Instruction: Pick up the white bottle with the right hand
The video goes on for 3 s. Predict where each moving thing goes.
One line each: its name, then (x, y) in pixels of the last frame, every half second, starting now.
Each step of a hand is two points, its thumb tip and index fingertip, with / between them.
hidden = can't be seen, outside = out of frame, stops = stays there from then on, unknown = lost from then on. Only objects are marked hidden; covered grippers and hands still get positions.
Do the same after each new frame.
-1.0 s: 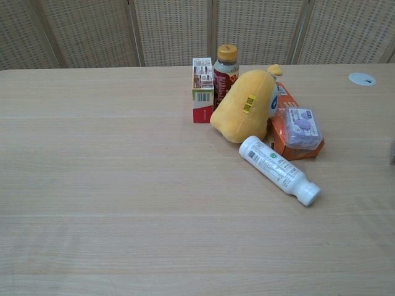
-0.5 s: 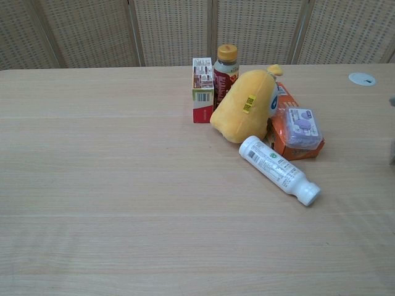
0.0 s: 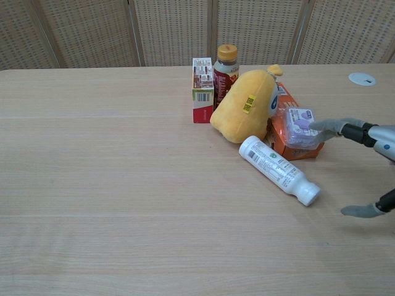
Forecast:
white bottle: (278, 170) (278, 170) (278, 170) (272, 172) (268, 173) (267, 176) (250, 145)
purple wrapped packet: (302, 128) (301, 128) (294, 125) (300, 141) (295, 140) stops
orange box: (291, 123) (291, 123) (289, 121) (283, 115) stops
right robot hand: (341, 211)/(309, 126) (319, 216)/(293, 142) (305, 200)/(292, 131) (291, 213)/(282, 147) (272, 201)/(267, 140) (273, 203)/(268, 160) (259, 176)/(257, 131)

